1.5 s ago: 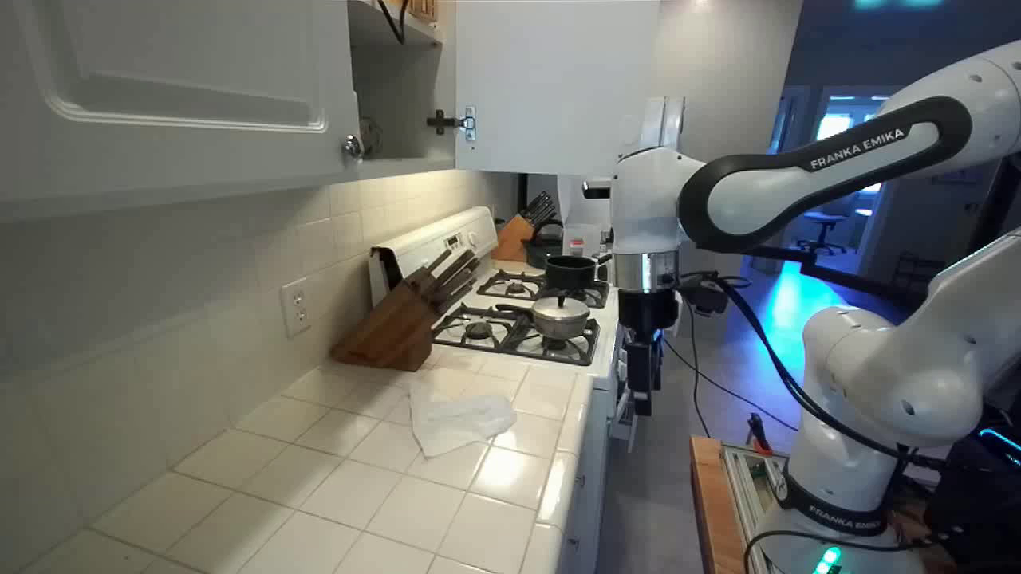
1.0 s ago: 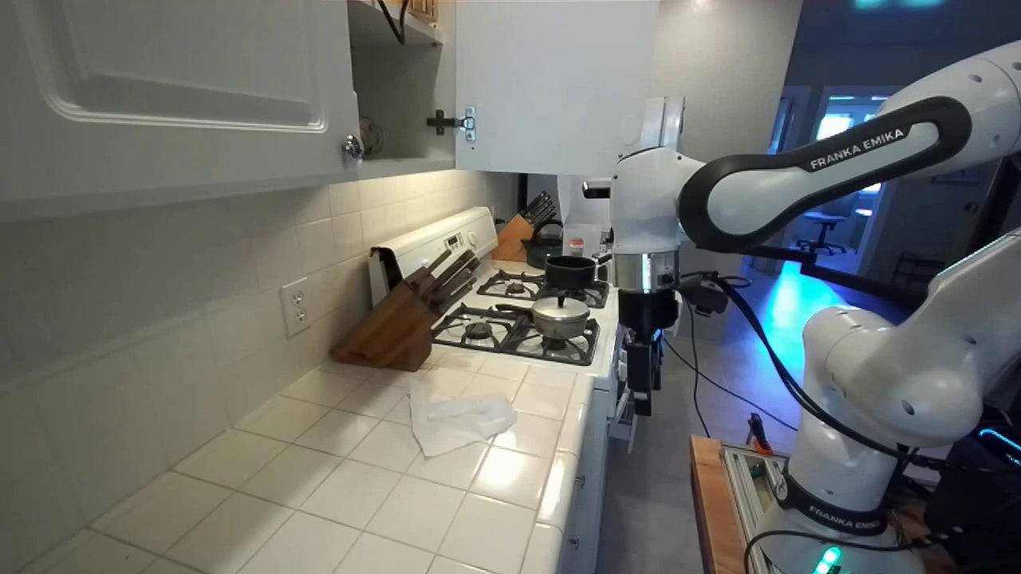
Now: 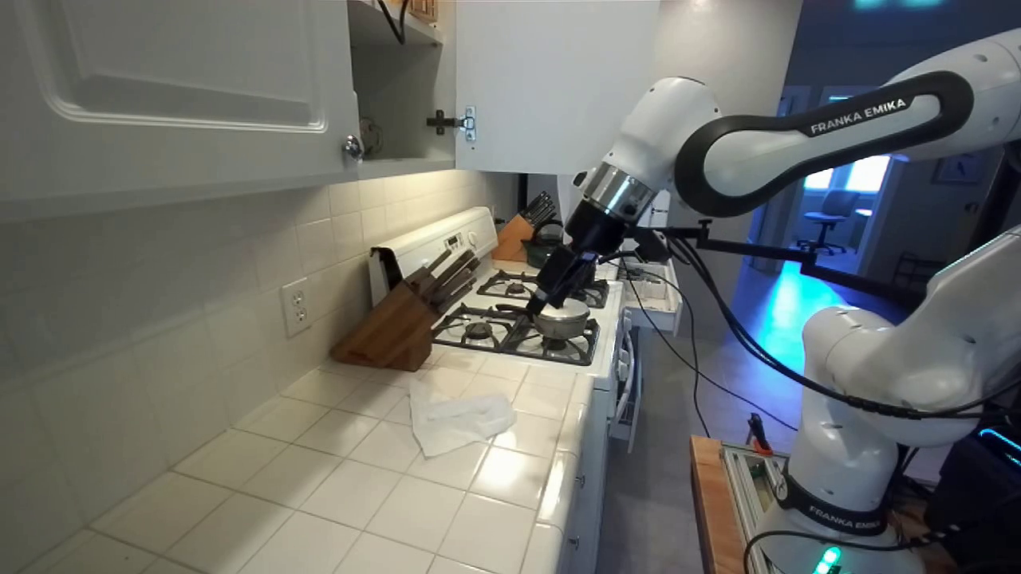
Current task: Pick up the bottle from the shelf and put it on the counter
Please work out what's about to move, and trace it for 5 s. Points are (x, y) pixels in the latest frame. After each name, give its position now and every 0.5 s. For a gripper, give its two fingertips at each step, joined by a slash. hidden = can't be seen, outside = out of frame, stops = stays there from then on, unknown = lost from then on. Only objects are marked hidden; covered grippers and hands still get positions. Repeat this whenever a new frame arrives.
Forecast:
gripper: (551, 305)/(532, 311) (546, 294)/(525, 298) (505, 226)/(484, 221) (472, 185)/(449, 177) (448, 151)/(424, 146) (428, 138)/(402, 134) (409, 133)/(380, 130) (391, 143)/(362, 140) (371, 138)/(350, 136) (362, 132)/(352, 130) (369, 128)/(344, 123)

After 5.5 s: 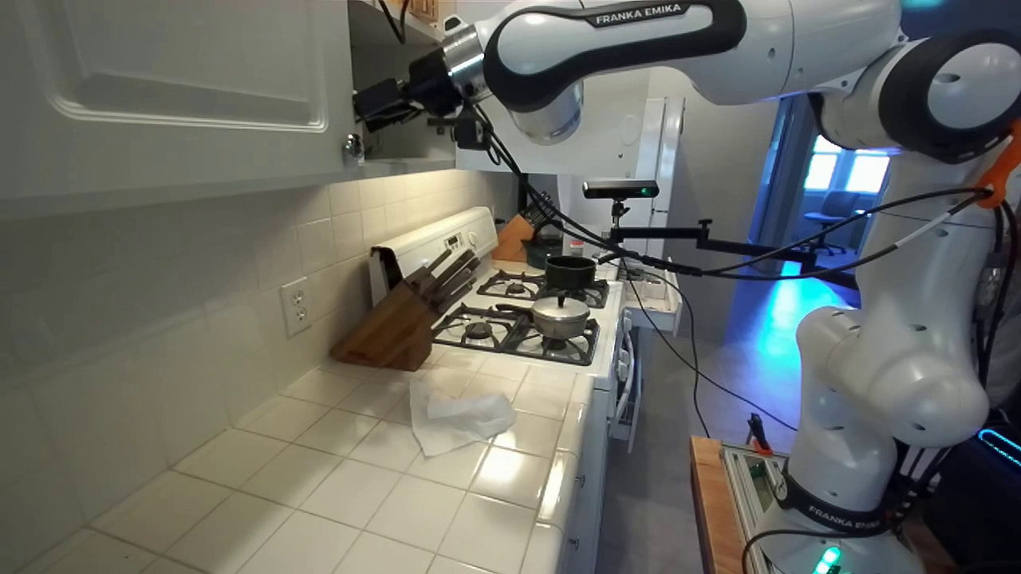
gripper: (366, 127)/(338, 123) (355, 126)/(341, 123) (354, 124)/(354, 124) (361, 122)/(361, 122) (366, 125)/(355, 121) (368, 124)/(343, 115) (368, 120)/(346, 109) (372, 121)/(353, 111) (366, 123)/(349, 113) (349, 133)/(334, 125) (334, 133)/(328, 130)

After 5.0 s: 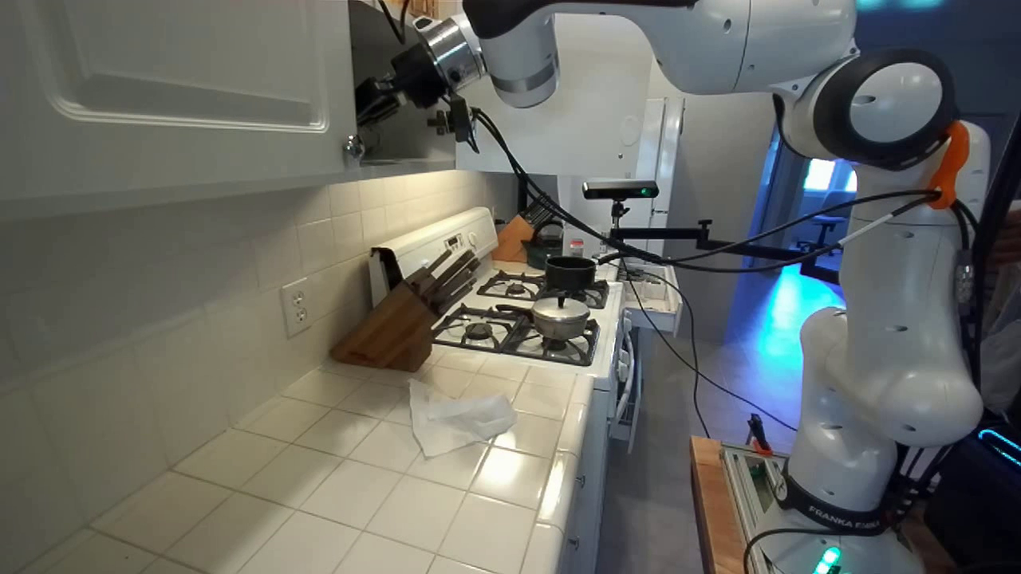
white glue bottle with orange cap: hidden hidden (357, 123) (371, 127) (393, 134) (415, 146) (430, 181) (437, 220) (439, 242) (441, 264) (438, 281)
gripper: (334, 133)/(328, 130) (334, 132)/(330, 131) (353, 133)/(350, 131) (385, 134)/(381, 132) (406, 134)/(402, 133) (428, 160)/(424, 159) (443, 190)/(439, 190) (451, 233)/(448, 233) (455, 272)/(452, 273) (454, 283)/(452, 284) (452, 286)/(449, 288)

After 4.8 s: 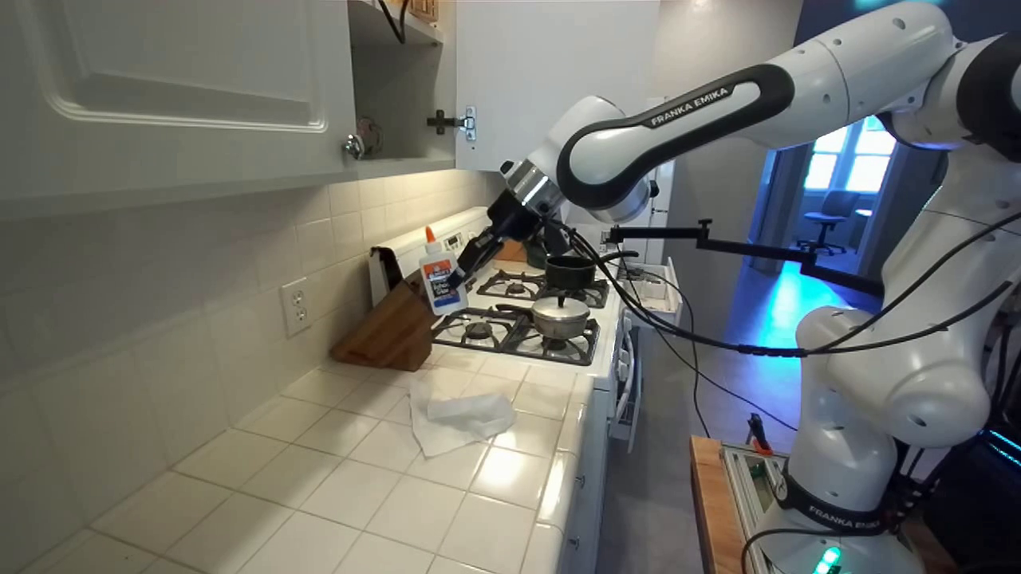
white glue bottle with orange cap: (442, 277) (432, 291) (421, 316) (413, 331) (402, 344) (392, 357) (383, 368) (380, 371) (376, 374) (373, 385) (374, 400)
gripper: (454, 284)/(452, 285) (443, 295)/(439, 297) (434, 323)/(430, 325) (428, 338)/(424, 340) (424, 357)/(421, 359) (411, 366)/(408, 369) (400, 378)/(397, 381) (396, 379)/(393, 383) (395, 380)/(392, 383) (387, 395)/(384, 399) (389, 402)/(385, 406)

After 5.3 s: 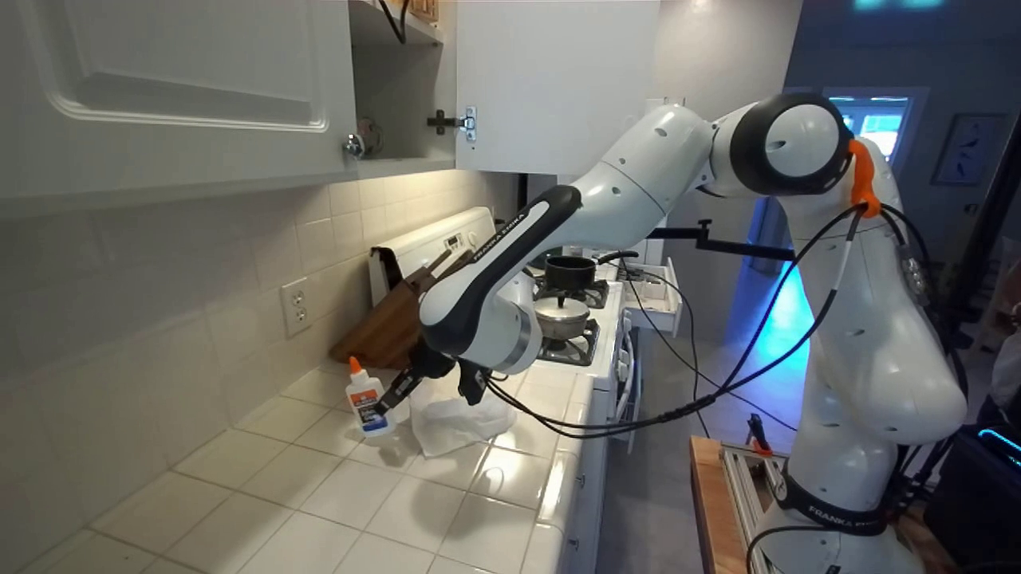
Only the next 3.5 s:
gripper: (383, 407)/(379, 411) (384, 412)/(381, 416) (391, 412)/(379, 428) (396, 399)/(377, 426) (421, 391)/(403, 419) (448, 391)/(430, 417) (454, 383)/(433, 403) (464, 359)/(445, 383)

